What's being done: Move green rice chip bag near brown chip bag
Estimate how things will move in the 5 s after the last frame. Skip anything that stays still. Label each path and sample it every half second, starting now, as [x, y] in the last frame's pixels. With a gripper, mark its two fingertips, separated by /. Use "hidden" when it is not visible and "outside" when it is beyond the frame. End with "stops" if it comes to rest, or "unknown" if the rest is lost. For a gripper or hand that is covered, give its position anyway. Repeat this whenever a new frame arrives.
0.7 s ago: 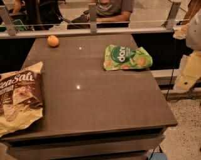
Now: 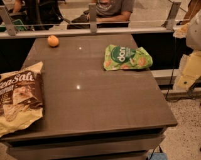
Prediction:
green rice chip bag: [127, 58] [127, 58] [127, 58] [127, 58] [127, 58] [126, 57] [125, 58] [124, 59] [123, 61] [117, 58] [106, 59]
robot gripper: [174, 35]/[175, 90] [161, 34]/[163, 82] [149, 33]/[150, 75] [138, 33]/[139, 69] [131, 40]/[132, 67] [130, 45]/[129, 61] [129, 48]/[128, 58] [128, 49]/[128, 57] [127, 51]/[127, 55] [121, 46]/[121, 50] [108, 44]/[108, 48]

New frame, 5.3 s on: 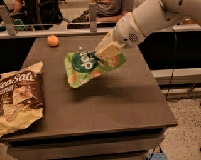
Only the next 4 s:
green rice chip bag: [93, 67] [73, 81] [60, 96] [53, 104] [53, 106] stops
robot gripper: [95, 51]/[95, 55] [76, 64]/[76, 68] [63, 78]/[63, 82] [58, 86]/[59, 93] [59, 85]/[59, 101] [61, 79]/[62, 110] [70, 64]/[72, 118] [89, 54]/[97, 105] [116, 44]/[127, 90]

